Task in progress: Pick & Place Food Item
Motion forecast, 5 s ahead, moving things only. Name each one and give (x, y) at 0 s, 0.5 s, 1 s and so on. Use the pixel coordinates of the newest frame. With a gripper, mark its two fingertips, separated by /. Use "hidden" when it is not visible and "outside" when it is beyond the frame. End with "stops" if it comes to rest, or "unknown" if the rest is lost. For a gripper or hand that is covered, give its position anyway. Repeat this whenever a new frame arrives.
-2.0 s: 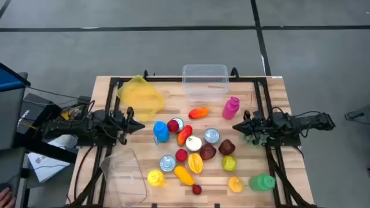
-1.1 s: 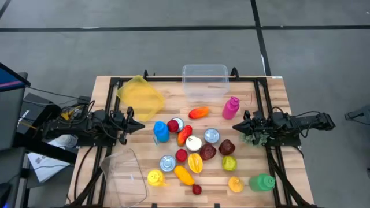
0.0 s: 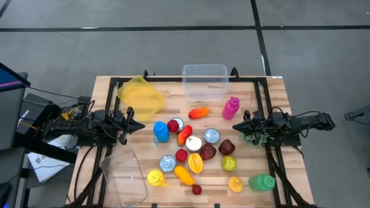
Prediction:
robot's left gripper: (145, 126)/(145, 126) (144, 125)/(144, 125) (139, 120)/(139, 120) (130, 107)/(130, 107) (133, 97)/(133, 97) (157, 102)/(156, 106) (157, 127)/(153, 139) (156, 154)/(151, 165) (161, 159)/(155, 170) (158, 163)/(148, 179) (159, 170)/(151, 184)

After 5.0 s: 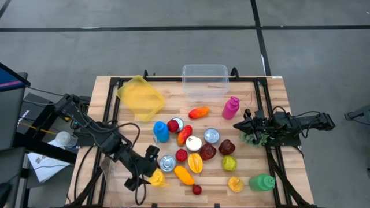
yellow squeeze bottle: (156, 178) (156, 178) (156, 178) (156, 178) (156, 178) (156, 177) (163, 172) (181, 143) (194, 91) (193, 69) (194, 75)
robot's left gripper: (159, 169)/(151, 184) (160, 169)/(153, 183) (160, 169)/(154, 182) (159, 170)/(155, 181) (160, 171)/(156, 182) (159, 174)/(157, 179) (161, 169)/(161, 171) (175, 134)/(175, 136) (186, 70)/(188, 72) (195, 61)/(196, 63) (197, 67)/(198, 68)

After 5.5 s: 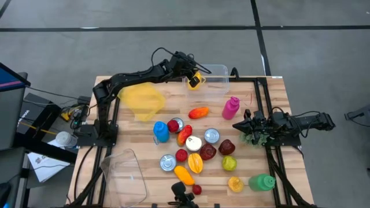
robot's left gripper: (196, 68)/(197, 69) (196, 68)/(197, 69) (196, 69)/(197, 70) (195, 65)/(200, 71) (185, 43)/(192, 52) (141, 52)/(141, 53) (143, 85)/(143, 85) (145, 100)/(145, 100) (141, 101)/(141, 101) stops
robot's right gripper: (233, 125)/(233, 125) (233, 126)/(233, 126) (233, 124)/(233, 124) (233, 124)/(233, 124) (240, 115)/(240, 115) (256, 84)/(256, 83) (245, 93)/(251, 86) (237, 102)/(244, 94) (233, 99)/(239, 91) (231, 98)/(237, 91) (232, 99)/(235, 94)

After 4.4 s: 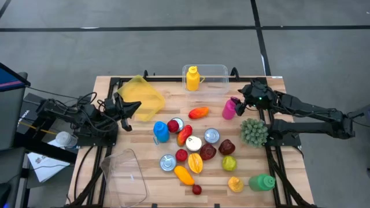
pink squeeze bottle: (231, 108) (231, 108) (230, 107) (222, 94) (215, 81) (210, 75) (209, 77) stops
robot's right gripper: (231, 98)/(237, 91) (232, 99)/(236, 94) (232, 99)/(233, 97) (234, 91)/(235, 90) (216, 63)/(217, 62) (216, 63)/(217, 62) (209, 69)/(210, 68) (208, 68)/(209, 67) (206, 69)/(207, 68) (202, 64)/(209, 59) (196, 70)/(201, 60)

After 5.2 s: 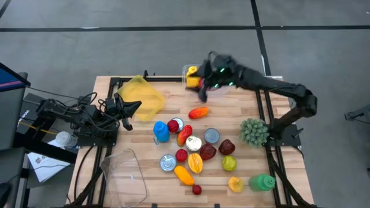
blue squeeze bottle: (161, 132) (161, 132) (161, 132) (161, 132) (161, 132) (178, 103) (195, 74) (199, 72) (196, 81) (197, 85) (196, 87)
round red fruit: (173, 126) (173, 126) (173, 126) (173, 126) (173, 126) (176, 125) (179, 123) (179, 121) (174, 121) stops
robot's right gripper: (184, 89)/(186, 78) (159, 124)/(157, 112) (156, 130)/(153, 120) (157, 129)/(156, 121) (158, 127)/(157, 125) (168, 108)/(168, 106) (196, 63)/(197, 61) (197, 64)/(198, 62) (194, 72)/(195, 70) (194, 75)/(195, 73) (193, 76)/(194, 74)

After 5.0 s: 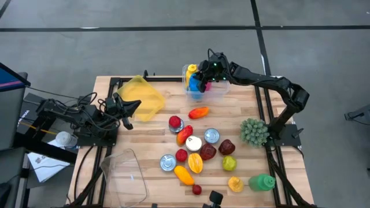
robot's right gripper: (193, 76)/(194, 74) (193, 77)/(194, 76) (192, 78)/(193, 77) (191, 81)/(194, 76) (206, 84)/(209, 76) (244, 128)/(246, 120) (269, 163)/(271, 153) (276, 181)/(276, 170) (277, 186)/(277, 172) (272, 188)/(272, 173) (270, 185)/(270, 172)

